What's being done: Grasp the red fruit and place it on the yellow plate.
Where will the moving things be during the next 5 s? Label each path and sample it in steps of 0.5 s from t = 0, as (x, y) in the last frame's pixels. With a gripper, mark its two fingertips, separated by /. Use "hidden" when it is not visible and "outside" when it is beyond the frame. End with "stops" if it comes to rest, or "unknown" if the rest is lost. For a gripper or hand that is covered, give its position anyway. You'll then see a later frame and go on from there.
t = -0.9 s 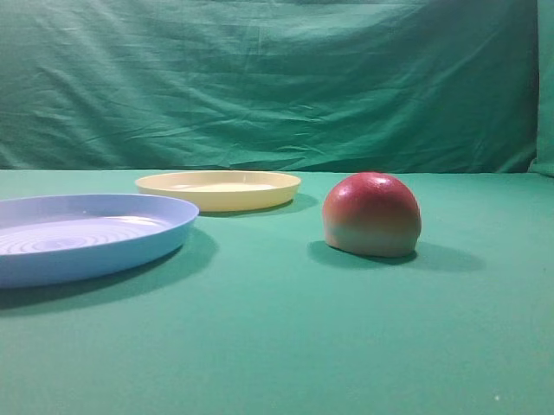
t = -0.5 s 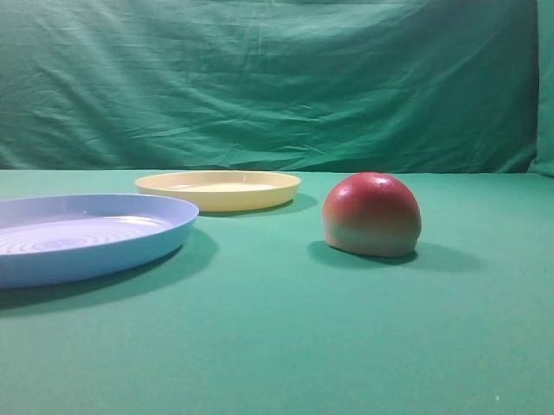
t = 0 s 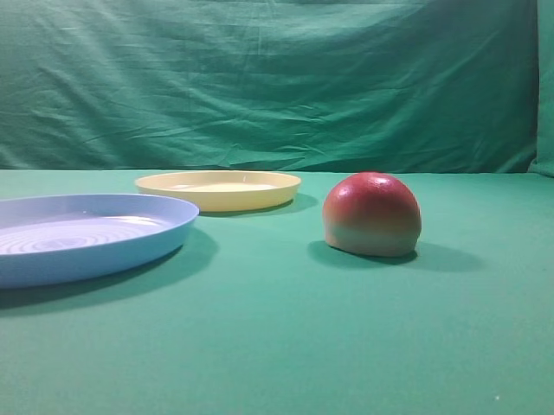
red fruit: (372, 214) (372, 214) (372, 214) (372, 214) (372, 214) (372, 214) (372, 214) (371, 212) (330, 144) (267, 111) (225, 170)
black robot gripper: outside outside outside outside outside outside (376, 144)/(423, 140) (347, 213)/(414, 195) (312, 169)/(365, 148) (247, 119)/(300, 106) (195, 154)/(265, 150)

